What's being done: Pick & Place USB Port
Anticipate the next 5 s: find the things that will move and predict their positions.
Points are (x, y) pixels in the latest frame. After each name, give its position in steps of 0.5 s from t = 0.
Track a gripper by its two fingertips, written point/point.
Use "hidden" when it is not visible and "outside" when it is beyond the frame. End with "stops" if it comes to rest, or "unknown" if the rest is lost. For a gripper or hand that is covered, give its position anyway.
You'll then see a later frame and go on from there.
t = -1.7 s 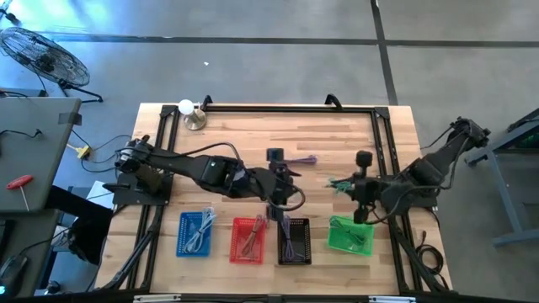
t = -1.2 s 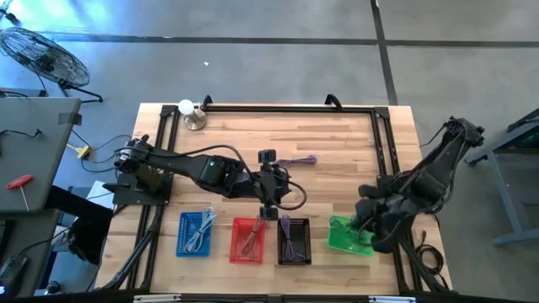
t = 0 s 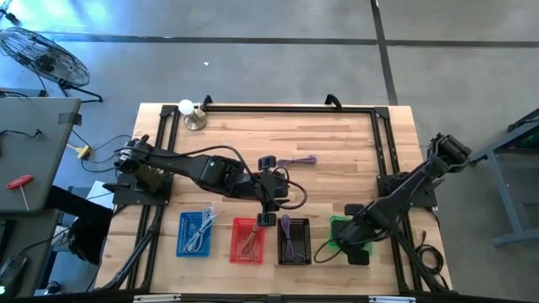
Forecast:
purple coiled USB cable: (296, 161) (296, 161) (296, 161) (296, 161) (296, 161) (296, 161) (296, 161) (296, 161) (296, 161) (299, 158) (304, 173)
robot's left gripper: (290, 187)/(290, 199) (290, 187)/(290, 199) (289, 187)/(290, 199) (273, 189)/(274, 201) (235, 170)/(238, 181) (234, 168)/(238, 179) (235, 165)/(239, 175) (233, 166)/(237, 176) (234, 168)/(238, 178) (235, 166)/(239, 177) (238, 163)/(242, 173)
robot's right gripper: (348, 241)/(348, 240) (348, 241)/(347, 236) (350, 259)/(348, 246) (329, 236)/(323, 222) (300, 169)/(298, 155) (300, 161)/(298, 150) (294, 167)/(293, 157) (295, 167)/(294, 157) (295, 168)/(294, 160) (296, 161)/(296, 160) (300, 171)/(300, 170)

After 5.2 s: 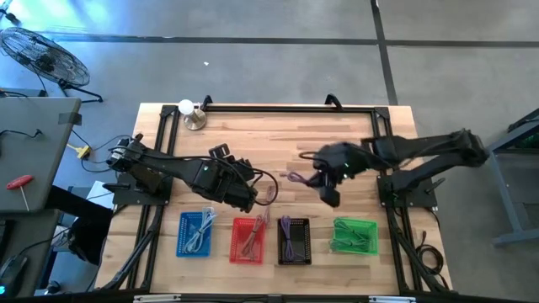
purple coiled USB cable: (307, 180) (297, 215) (288, 218) (289, 224) (289, 230) (290, 237) stops
robot's left gripper: (238, 163)/(242, 173) (242, 161)/(248, 171) (234, 154)/(240, 163) (234, 155)/(237, 165) (233, 159)/(236, 170) (233, 159)/(236, 170) (233, 160)/(236, 170) (244, 192)/(237, 201) (268, 173)/(261, 181) (274, 174)/(266, 179) (273, 188)/(264, 192)
robot's right gripper: (307, 184)/(307, 183) (302, 219)/(302, 219) (290, 223)/(290, 222) (287, 229)/(288, 229) (290, 239)/(291, 239) (286, 242)/(289, 239) (287, 242)/(292, 237) (299, 233)/(301, 228) (312, 225)/(314, 221) stops

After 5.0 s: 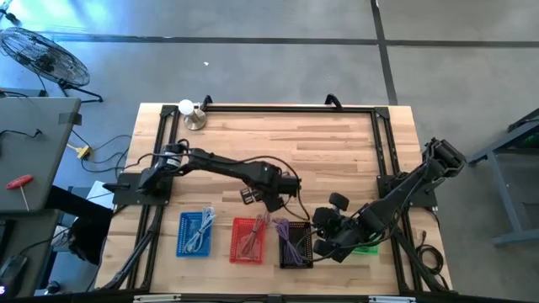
pink coiled USB cable: (269, 201) (269, 201) (269, 201) (267, 201) (263, 198) (256, 197) (250, 223) (248, 233) stops
robot's left gripper: (273, 188)/(264, 192) (274, 195)/(266, 198) (274, 199)/(265, 201) (270, 201)/(270, 202) (268, 174)/(267, 174) (256, 195)/(256, 195) (243, 231)/(242, 231) (247, 229)/(246, 229) (247, 229)/(245, 230) (249, 227)/(246, 228) (250, 226)/(245, 230)
robot's right gripper: (312, 224)/(314, 219) (312, 223)/(313, 218) (311, 226)/(313, 221) (311, 226)/(313, 221) (311, 226)/(313, 221) (311, 228)/(312, 223) (308, 240)/(309, 234) (305, 244)/(306, 238) stops

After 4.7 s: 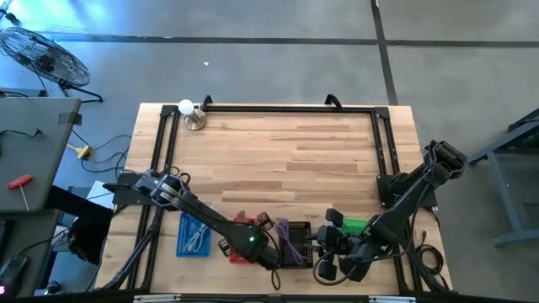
robot's left gripper: (249, 227)/(246, 228) (251, 225)/(242, 232) (269, 218)/(261, 226) (252, 163)/(252, 166) (205, 104)/(205, 104) (190, 119)/(190, 119) (190, 145)/(190, 145) (197, 160)/(197, 160) (206, 172)/(206, 172) (212, 181)/(212, 181) (213, 183)/(213, 183)
robot's right gripper: (305, 245)/(306, 239) (305, 245)/(306, 239) (303, 248)/(303, 242) (310, 213)/(310, 213) (370, 136)/(370, 136) (374, 148)/(374, 148) (359, 163)/(359, 163) (357, 164)/(357, 164) (353, 169)/(353, 169) (350, 172)/(350, 172) (344, 170)/(344, 170)

